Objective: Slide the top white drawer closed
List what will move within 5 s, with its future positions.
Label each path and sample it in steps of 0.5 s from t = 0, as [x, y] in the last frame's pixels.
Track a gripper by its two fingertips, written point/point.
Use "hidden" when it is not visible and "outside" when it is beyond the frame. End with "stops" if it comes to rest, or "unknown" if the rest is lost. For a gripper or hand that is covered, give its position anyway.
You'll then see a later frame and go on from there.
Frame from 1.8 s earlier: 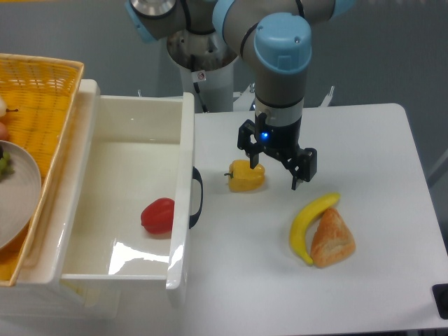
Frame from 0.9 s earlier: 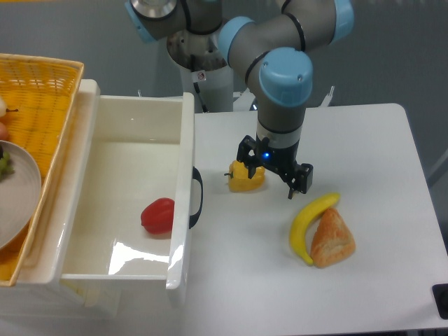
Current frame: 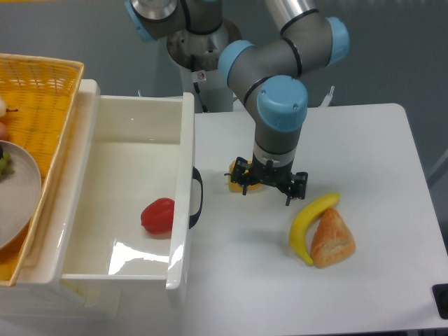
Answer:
white drawer with black handle: [129, 192] [129, 192] [129, 192] [129, 192] [129, 192] [129, 192] [128, 191] [127, 190] [123, 190] [115, 191] [104, 192]
red bell pepper: [159, 216] [159, 216] [159, 216] [159, 216] [159, 216] [159, 216] [158, 214] [157, 213] [153, 213] [145, 214] [134, 215]
gripper: [287, 202]/[248, 192] [277, 208]/[237, 203] [269, 216]/[230, 213] [264, 219]/[226, 216] [260, 219]/[222, 216] [257, 218]/[219, 215] [252, 219]/[214, 215] [248, 220]/[210, 215] [244, 219]/[206, 214] [237, 220]/[198, 214] [228, 221]/[189, 214]

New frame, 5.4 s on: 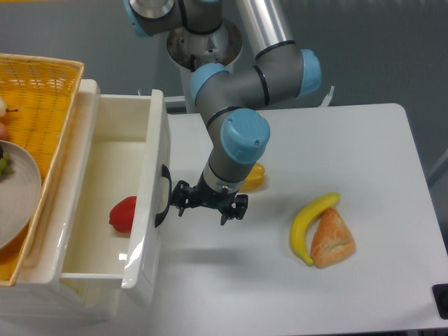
white drawer with black handle: [97, 191] [88, 190] [79, 190] [69, 190] [61, 190] [54, 190] [48, 190] [46, 190] stops
red bell pepper: [127, 214] [118, 213] [109, 213] [100, 213] [91, 213] [85, 213] hidden hidden hidden hidden hidden
gripper: [221, 221]/[182, 213] [213, 218]/[174, 210] [205, 218]/[166, 209] [196, 218]/[157, 208] [187, 218]/[148, 206] [181, 218]/[143, 206] [176, 219]/[137, 205] [172, 219]/[133, 205] [172, 219]/[133, 205] [172, 219]/[134, 205] [204, 224]/[164, 211]

